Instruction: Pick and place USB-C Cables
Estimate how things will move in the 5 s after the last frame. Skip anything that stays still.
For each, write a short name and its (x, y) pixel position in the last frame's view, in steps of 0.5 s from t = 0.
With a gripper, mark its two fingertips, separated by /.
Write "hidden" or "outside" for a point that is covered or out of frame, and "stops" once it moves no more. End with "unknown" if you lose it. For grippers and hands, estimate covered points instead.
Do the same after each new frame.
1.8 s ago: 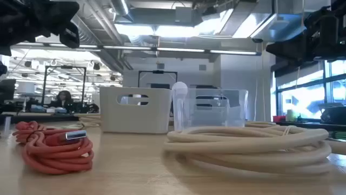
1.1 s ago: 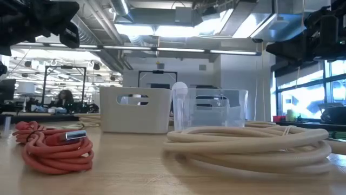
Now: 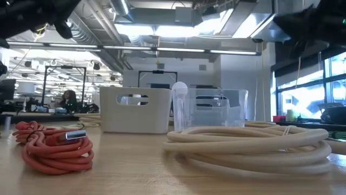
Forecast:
coiled beige USB-C cable: (262, 126) (262, 126) (262, 126) (262, 126) (262, 126) (262, 126) (262, 126) (262, 126) (264, 126) (272, 117) (277, 91)
robot's left gripper: outside outside outside outside (102, 15)/(103, 15) (105, 25)/(107, 24) (110, 30)/(111, 30) (107, 34)/(108, 34) (106, 34)/(107, 34) (106, 34)/(107, 34) (110, 35)/(110, 35)
robot's right gripper: (275, 14)/(274, 17) outside outside (262, 1)/(262, 2) (269, 57)/(270, 58) (253, 87)/(254, 88) (251, 102)/(251, 102) (257, 118)/(259, 119) (267, 130)/(269, 129) (272, 115)/(272, 115) (272, 77)/(272, 78)

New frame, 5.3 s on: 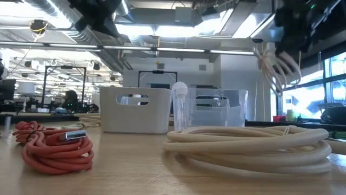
coiled beige USB-C cable: (278, 72) (271, 12) hidden hidden hidden (221, 6) (212, 26) (210, 43) (211, 56) (214, 63) (215, 71)
robot's left gripper: (119, 37)/(119, 37) (123, 33)/(123, 33) (113, 32)/(114, 32) (114, 31)/(114, 31) (114, 32)/(114, 32) (113, 34)/(113, 34) (114, 33)/(114, 33) (115, 32)/(115, 32) (114, 32)/(114, 32) (117, 36)/(117, 36) (118, 39)/(118, 39)
robot's right gripper: (275, 52)/(276, 53) outside outside outside outside outside outside (214, 25)/(214, 26) (210, 39)/(210, 39) (198, 39)/(198, 39) (216, 66)/(216, 66)

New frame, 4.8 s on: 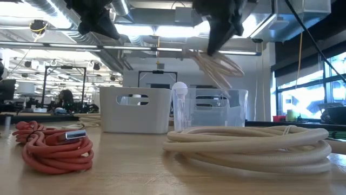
coiled beige USB-C cable: (216, 68) (212, 75) (205, 68) (195, 79) (191, 88) (191, 97) (192, 106) stops
white plastic bin: (136, 110) (135, 110) (124, 109) stops
clear plastic bin: (210, 111) (209, 111) (201, 111) stops
robot's left gripper: (118, 39)/(118, 39) (118, 39)/(118, 39) (118, 39)/(118, 39) (118, 38)/(118, 38) (119, 38)/(119, 38) (119, 38)/(119, 38) (119, 38)/(119, 38) (119, 38)/(119, 38) (99, 55)/(99, 55) (81, 84)/(76, 84) (90, 104)/(84, 105)
robot's right gripper: (211, 57)/(212, 57) (203, 59)/(203, 59) (196, 50)/(197, 51) (186, 55)/(187, 55) (184, 93)/(184, 93) (183, 97)/(186, 96) (186, 65)/(191, 66) outside outside outside/(247, 6) outside/(252, 12)

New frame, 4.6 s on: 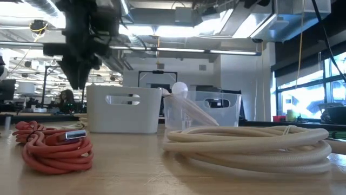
coiled beige USB-C cable: (94, 121) (94, 121) (94, 121) (94, 118) (94, 112) (102, 87) hidden hidden hidden hidden hidden
robot's left gripper: (81, 90)/(75, 90) (91, 106)/(86, 107) (78, 120)/(74, 120) (79, 119)/(76, 120) (80, 107)/(80, 107) (90, 61)/(90, 61) outside outside outside outside outside
robot's right gripper: outside/(247, 8) (259, 1)/(254, 14) (262, 8)/(257, 18) (257, 10)/(253, 20) (255, 11)/(251, 20) (250, 11)/(248, 19) outside/(230, 9) outside outside outside outside

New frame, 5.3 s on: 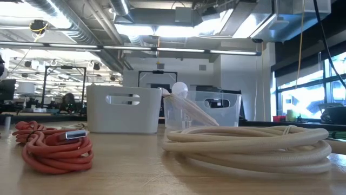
coiled beige USB-C cable: hidden hidden hidden (218, 36) (210, 63) (207, 85) (207, 94) (207, 95) stops
robot's left gripper: outside outside outside outside outside outside outside outside outside outside (94, 60)/(95, 55)
robot's right gripper: outside outside outside (216, 5)/(216, 7) (203, 38)/(203, 41) (200, 67)/(200, 69) (193, 90)/(193, 91) (188, 79)/(193, 89) (198, 64)/(202, 73) (236, 30)/(235, 38) (246, 27)/(247, 27)

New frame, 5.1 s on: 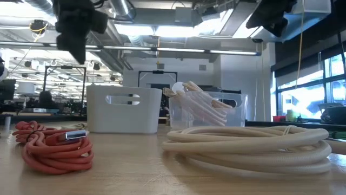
coiled beige USB-C cable: (198, 108) (198, 108) (198, 108) (206, 108) (209, 108) (209, 108) (208, 108) (208, 108) (208, 108) (210, 109) (211, 109)
coiled beige USB-C cable: (207, 97) (207, 97) (207, 97) (214, 98) (217, 98) (217, 98) (216, 98) (213, 98) stops
white plastic bin: (124, 109) (124, 109) (127, 110) (137, 108) (139, 110) (138, 111) (138, 111) (139, 111) (141, 111) (144, 111) (148, 111)
clear plastic bin: (208, 112) (208, 112) (208, 112) (217, 112) stops
robot's left gripper: (81, 64)/(82, 61) (79, 100)/(79, 100) (106, 117)/(106, 117) (126, 114)/(126, 114) (101, 116)/(101, 116) (91, 117)/(91, 117) (93, 116)/(93, 116) (115, 113)/(115, 112) (96, 115)/(96, 115) (117, 110)/(117, 110) (91, 116)/(91, 116)
robot's right gripper: (246, 26)/(246, 27) (243, 23)/(243, 23) (240, 17)/(240, 17) (239, 15)/(239, 15) (279, 53)/(279, 53) (279, 90)/(279, 90) (264, 105)/(264, 105) (254, 107)/(254, 107) (252, 103)/(252, 103) (250, 102)/(250, 102) (263, 112)/(263, 112)

